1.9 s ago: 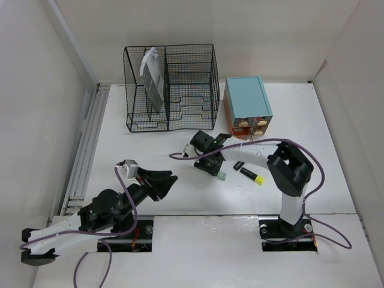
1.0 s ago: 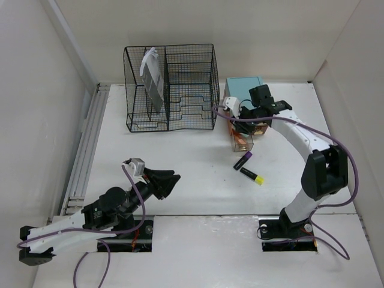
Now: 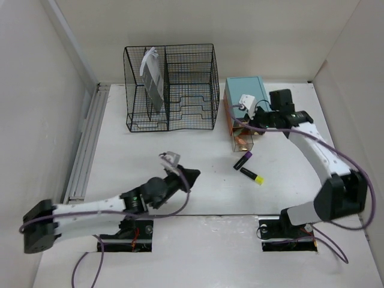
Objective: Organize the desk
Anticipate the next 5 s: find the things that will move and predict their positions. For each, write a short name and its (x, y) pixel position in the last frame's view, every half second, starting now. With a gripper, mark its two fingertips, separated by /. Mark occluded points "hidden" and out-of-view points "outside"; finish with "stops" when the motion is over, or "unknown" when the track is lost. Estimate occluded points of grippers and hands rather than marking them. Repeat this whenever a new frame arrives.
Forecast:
clear drawer with orange contents: (242, 140) (242, 140) (242, 140) (242, 137) (241, 134) (241, 132) stops
robot's left gripper: (198, 170)/(200, 170) (236, 145)/(236, 146) (246, 145)/(247, 145) (242, 148)/(243, 148) (240, 139)/(241, 139) (237, 140)/(239, 140) (236, 158)/(243, 160) (214, 167)/(224, 171) (207, 168)/(217, 172) (206, 169)/(215, 173) (207, 172)/(217, 176)
robot's right gripper: (246, 126)/(246, 126) (273, 105)/(273, 105) (268, 112)/(278, 106) (273, 110)/(275, 110) (277, 111)/(279, 110) (266, 123)/(273, 122) (259, 138)/(264, 142) (258, 131)/(261, 136) (253, 130)/(255, 134) (253, 130)/(255, 134) (256, 142)/(258, 146)

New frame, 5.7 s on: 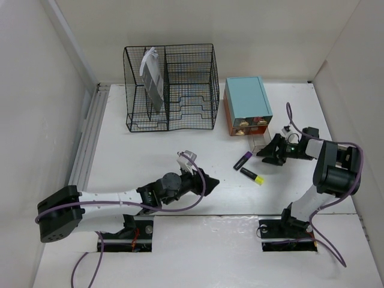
purple highlighter: (242, 160) (242, 160) (242, 160) hidden hidden hidden hidden hidden (259, 140) (259, 140) hidden
robot's left gripper: (209, 175)/(219, 180) (226, 165)/(234, 169) (235, 161)/(241, 164) (241, 158)/(247, 162) (238, 157)/(242, 161) (251, 136)/(256, 140) (257, 133)/(262, 136) (258, 136)/(263, 139) (251, 133)/(260, 138) (242, 135)/(244, 136) (201, 163)/(207, 164)
robot's right gripper: (257, 154)/(262, 160) (265, 143)/(266, 143) (291, 104)/(302, 95) (289, 105)/(302, 98) (286, 107)/(299, 99) (284, 110)/(297, 103) (285, 111)/(299, 105) (287, 111)/(301, 105) (287, 112)/(301, 106) (278, 124)/(280, 122) (245, 163)/(248, 151)

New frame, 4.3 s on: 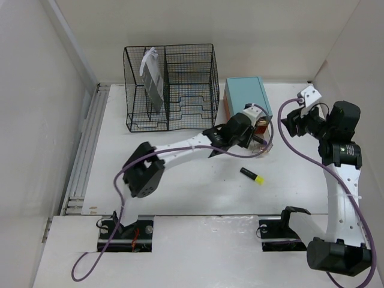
yellow highlighter: (252, 176) (252, 176) (252, 176) (252, 176) (252, 175) (251, 168) (259, 129) (264, 130) (263, 136) (262, 140) (262, 140)
robot's left gripper: (248, 136)/(252, 138) (214, 154)/(216, 155) (195, 165)/(204, 167) (190, 166)/(199, 170) (188, 166)/(197, 170) (187, 166)/(196, 170) (188, 167)/(197, 172) stops
robot's right gripper: (282, 119)/(292, 111) (249, 147)/(253, 137) (248, 167)/(252, 154) (246, 174)/(249, 160) (244, 177)/(247, 168) (241, 168)/(243, 163) (253, 123)/(257, 119) (258, 127)/(262, 123) (255, 133)/(262, 125) (257, 133)/(257, 133) (259, 147)/(259, 147)

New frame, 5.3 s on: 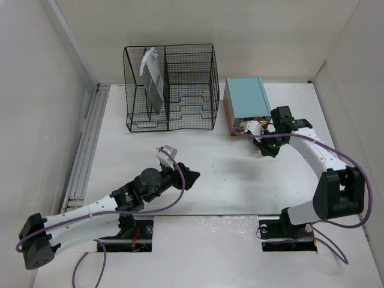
clear drawer with gold knob: (260, 142) (259, 136) (259, 135) (259, 135) (259, 135) (259, 135) (259, 135) (259, 135) (259, 133) (258, 130) (258, 130)
robot's right gripper: (263, 155)/(263, 155) (264, 143)/(264, 143) (264, 138)/(264, 138) (268, 149)/(268, 149) (266, 146)/(266, 146) (269, 147)/(269, 147) (279, 149)/(279, 149) (278, 140)/(278, 140) (264, 139)/(264, 139) (257, 134)/(257, 134) (263, 132)/(263, 132)

